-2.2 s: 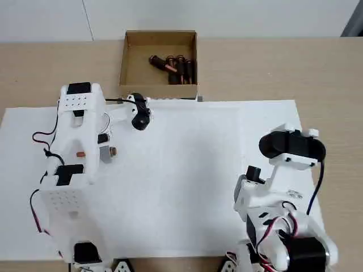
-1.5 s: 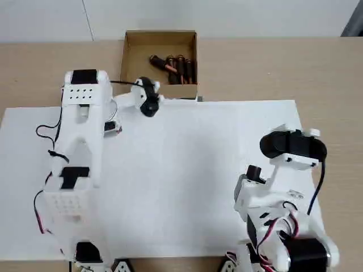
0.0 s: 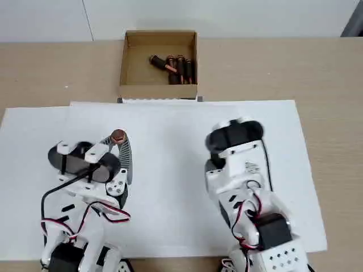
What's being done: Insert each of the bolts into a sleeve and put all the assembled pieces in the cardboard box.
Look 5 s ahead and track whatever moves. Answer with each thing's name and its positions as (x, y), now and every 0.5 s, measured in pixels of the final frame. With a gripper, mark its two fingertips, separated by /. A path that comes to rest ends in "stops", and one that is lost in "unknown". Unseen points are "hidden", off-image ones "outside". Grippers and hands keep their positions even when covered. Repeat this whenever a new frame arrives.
copper-colored bolt: (121, 143) (131, 144) (147, 149) (158, 155) (164, 160) (167, 166) (172, 167) (181, 167) (192, 166) (202, 162) (198, 136)
black cylindrical sleeve: (218, 162) hidden (175, 174) (174, 173) (174, 171) (173, 170) (173, 168) (181, 167) (192, 166) (201, 162) (198, 138)
left gripper: (114, 137)/(125, 136) (121, 138)/(131, 136) (134, 142)/(145, 139) (145, 147)/(156, 145) (150, 153)/(161, 150) (152, 159)/(165, 159) (156, 160)/(173, 169) (140, 159)/(155, 167) (119, 158)/(130, 162) (102, 157)/(111, 158) (104, 161)/(112, 162)
right gripper: (210, 162)/(225, 160) (189, 172)/(201, 166) (175, 176)/(185, 168) (170, 176)/(180, 167) (169, 175)/(178, 165) (165, 171)/(173, 160) (166, 170)/(174, 158) (175, 169)/(184, 159) (185, 167)/(196, 159) (194, 163)/(206, 157) (190, 141)/(204, 136)

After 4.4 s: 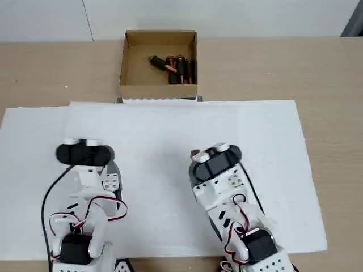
copper-colored bolt: (201, 165) (202, 149) (178, 82) hidden hidden hidden hidden (156, 80) stops
black cylindrical sleeve: (201, 165) (202, 150) (180, 88) hidden hidden hidden hidden (158, 82) stops
right gripper: (193, 166)/(206, 160) (195, 152)/(209, 148) (172, 95)/(187, 90) (164, 83)/(177, 76) (155, 71)/(167, 62) (153, 81)/(162, 73) (151, 84)/(163, 69) (158, 72)/(173, 57) (197, 72)/(214, 62) (236, 102)/(254, 99) (243, 129)/(260, 127)

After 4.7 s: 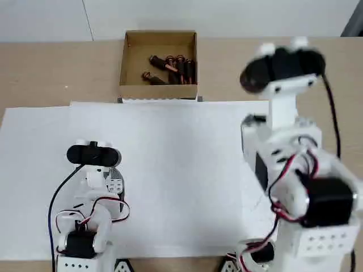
right gripper: (247, 120)/(265, 118) (240, 134)/(256, 132) (234, 148)/(247, 146) (228, 160)/(240, 158) (228, 163)/(238, 161) stops

